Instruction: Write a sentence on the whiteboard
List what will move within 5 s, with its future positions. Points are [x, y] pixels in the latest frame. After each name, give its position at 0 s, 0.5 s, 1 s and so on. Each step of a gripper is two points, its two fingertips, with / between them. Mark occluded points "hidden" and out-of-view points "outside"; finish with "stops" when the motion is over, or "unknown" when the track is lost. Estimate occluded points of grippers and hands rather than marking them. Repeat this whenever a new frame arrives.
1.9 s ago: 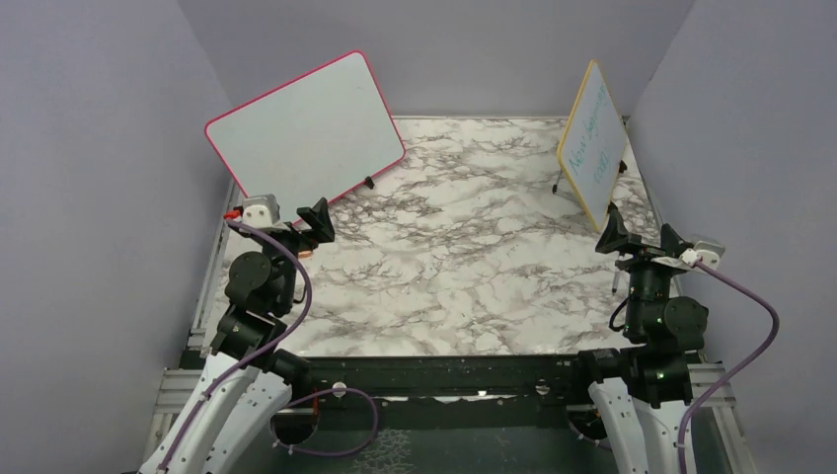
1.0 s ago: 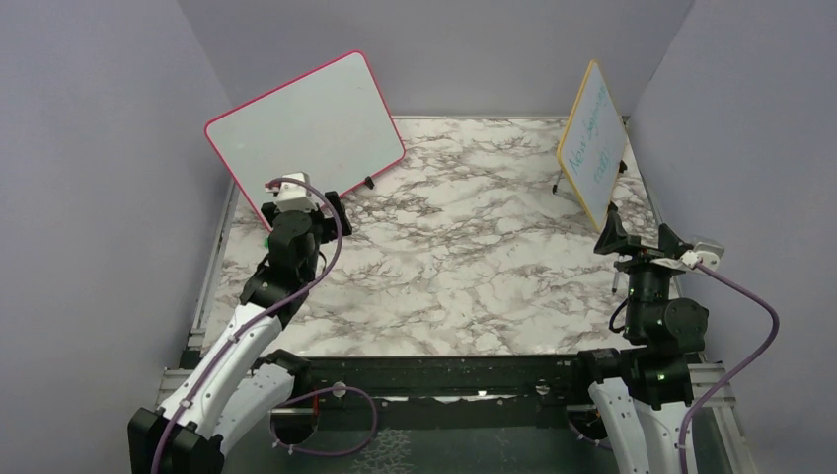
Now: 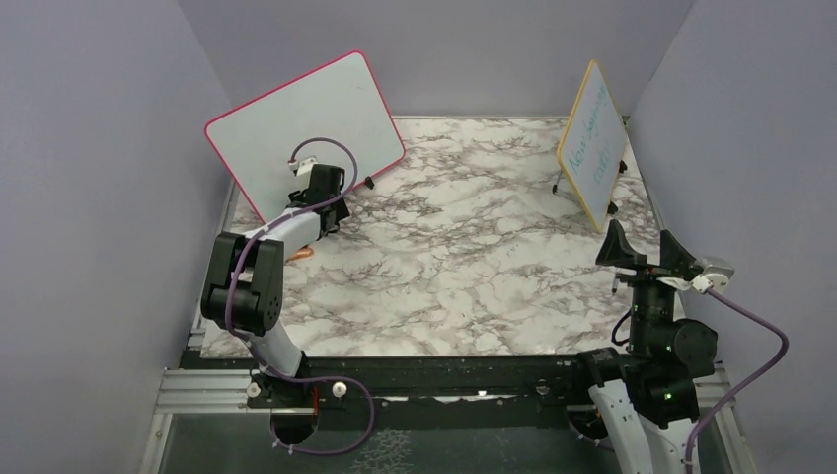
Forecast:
red-framed whiteboard: [309, 139] [309, 139] [311, 136] [355, 161] [390, 181] [415, 196] [435, 207] stops
robot's left gripper: [312, 218]/[334, 210] [311, 215]/[323, 210] [319, 211]/[322, 210] [360, 237]/[363, 236] [385, 266]/[388, 265] [407, 282]/[410, 281] [421, 284]/[424, 284] [423, 288]/[443, 284] [408, 268]/[446, 266] [375, 206]/[420, 216] [312, 200]/[361, 206]
robot's right gripper: [616, 219]/[664, 227] [615, 219]/[662, 228] [615, 219]/[662, 228] [614, 221]/[662, 229] [613, 221]/[661, 229] [613, 222]/[660, 228] [613, 222]/[660, 229] [612, 221]/[660, 228] [603, 218]/[649, 225] [593, 214]/[639, 223] [582, 221]/[625, 234]

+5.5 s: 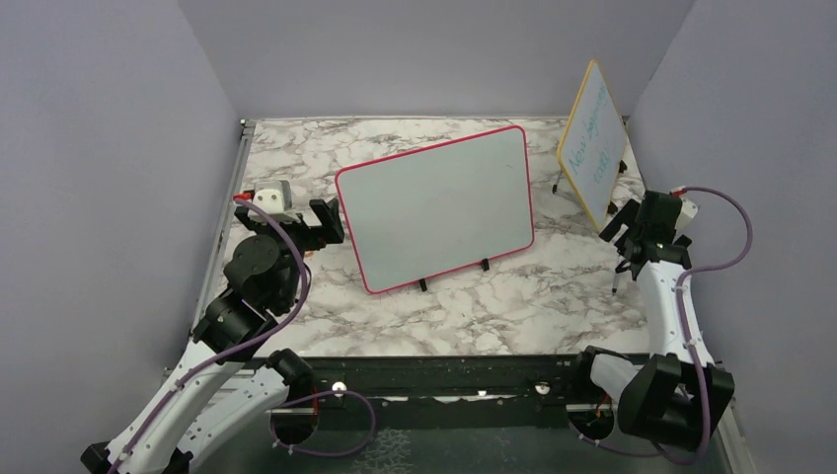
white marker pen: [617, 272] [617, 272] [613, 270] [607, 266] [587, 263] [549, 246] [505, 250] [469, 247] [454, 249] [451, 253] [449, 255]
black marker cap: hidden hidden hidden hidden [596, 246] [550, 222] [495, 225] [452, 227] [434, 233] [431, 238] [430, 241]
robot's left gripper: [287, 201]/[335, 199] [283, 206]/[329, 202] [282, 207]/[327, 203] [291, 206]/[336, 205] [314, 203]/[358, 210] [360, 205]/[397, 221] [382, 204]/[415, 224] [410, 216]/[434, 238] [427, 222]/[436, 233] [435, 229]/[439, 236] [437, 235]/[438, 236]
robot's right gripper: [613, 236]/[647, 260] [606, 256]/[632, 275] [606, 262]/[619, 272] [606, 263]/[608, 264] [586, 264]/[588, 265] [548, 245]/[550, 246] [502, 250]/[503, 250] [460, 247]/[461, 245] [451, 252]/[451, 250] stops

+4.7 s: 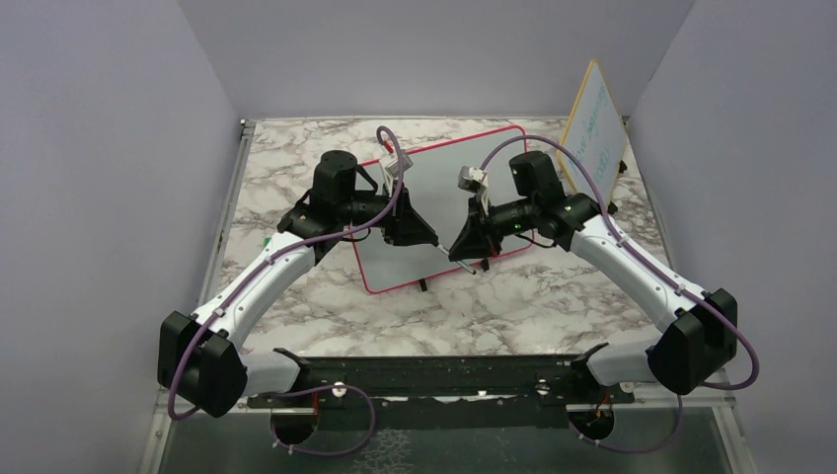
white marker pen: [450, 254] [447, 254] [442, 247] [437, 236] [439, 233] [441, 230] [444, 228] [448, 231] stops
black marker cap: [430, 240] [426, 241] [415, 240] [407, 235] [407, 234] [410, 230] stops
robot's left gripper: [436, 233]/[438, 237] [435, 234]/[436, 235] [419, 234]/[420, 235] [405, 228]/[406, 229] [405, 223]/[405, 224] [409, 220]/[410, 221] stops
robot's right gripper: [449, 255]/[449, 254] [448, 256]/[449, 252] [450, 255]/[458, 221] [453, 237]/[470, 212] [450, 235]/[457, 215] [449, 236]/[449, 217] [444, 237]/[444, 225] stops

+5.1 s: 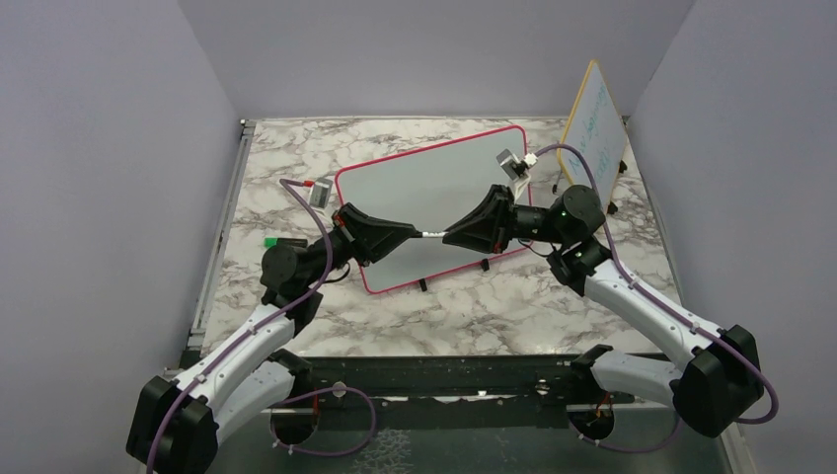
white marker pen: [446, 236] [445, 240] [451, 238] [471, 228] [501, 214] [515, 212] [516, 213] [515, 214] [513, 216] [508, 212] [501, 204]
black marker cap: [415, 234] [408, 235] [398, 227] [411, 240] [433, 267] hidden hidden hidden [450, 318] stops
robot's left gripper: [414, 225]/[414, 226] [409, 233]/[409, 234] [389, 218]/[389, 219] [403, 215]/[404, 216] [444, 275]/[446, 275] [456, 303]/[458, 304] [460, 302]/[462, 303] [451, 301]/[456, 303] [435, 290]/[460, 298] [409, 237]/[448, 248] [368, 175]/[412, 185]
robot's right gripper: [444, 235]/[444, 232] [442, 245]/[442, 243] [455, 244]/[455, 242] [480, 227]/[482, 225] [506, 218]/[509, 216] [519, 215]/[523, 213] [519, 217]/[522, 215] [518, 217]/[521, 215] [514, 220]/[518, 218] [512, 216]/[516, 214] [501, 208]/[505, 206]

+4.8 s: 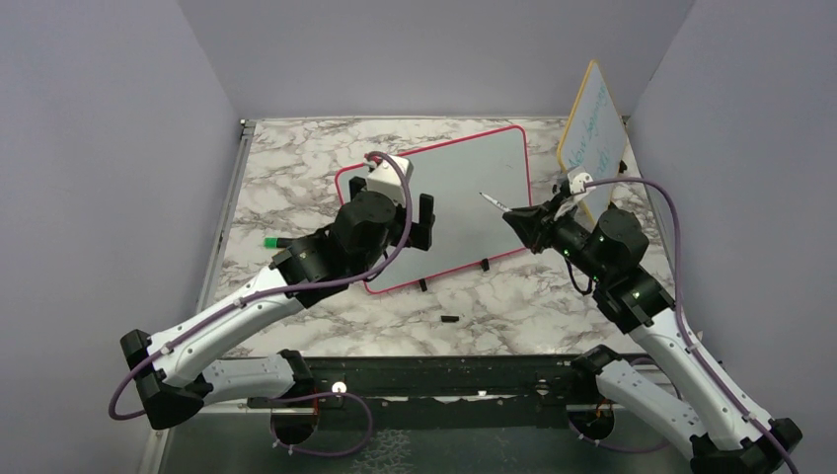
white marker pen: [505, 208] [494, 198] [450, 207] [438, 213] [435, 212] [434, 214] [431, 219] [431, 220] [428, 221] [409, 221] [396, 227]
robot's left gripper: [388, 203]/[431, 215] [341, 160]/[384, 167] [309, 154]/[345, 158] [327, 164]/[348, 166] [345, 167]/[354, 169] [357, 175]/[359, 176] [363, 194]/[363, 194] stops
robot's right gripper: [506, 212]/[510, 210] [495, 201]/[498, 199] [452, 209]/[455, 207] [439, 216]/[442, 213] [436, 213]/[439, 210] [434, 217]/[438, 214] [431, 223]/[435, 220] [431, 224]/[434, 221] [430, 223]/[433, 220] [408, 224]/[411, 220] [395, 231]/[398, 227]

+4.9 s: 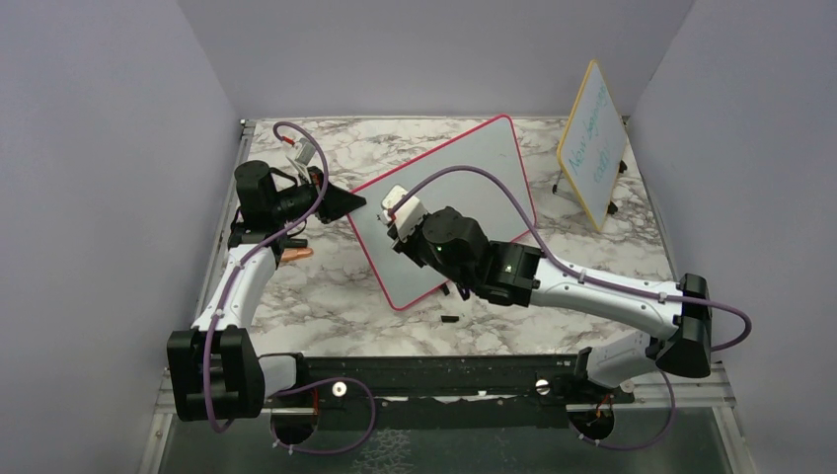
robot's right gripper: [397, 229]/[400, 225] [386, 236]/[389, 232] [382, 233]/[385, 230] stops

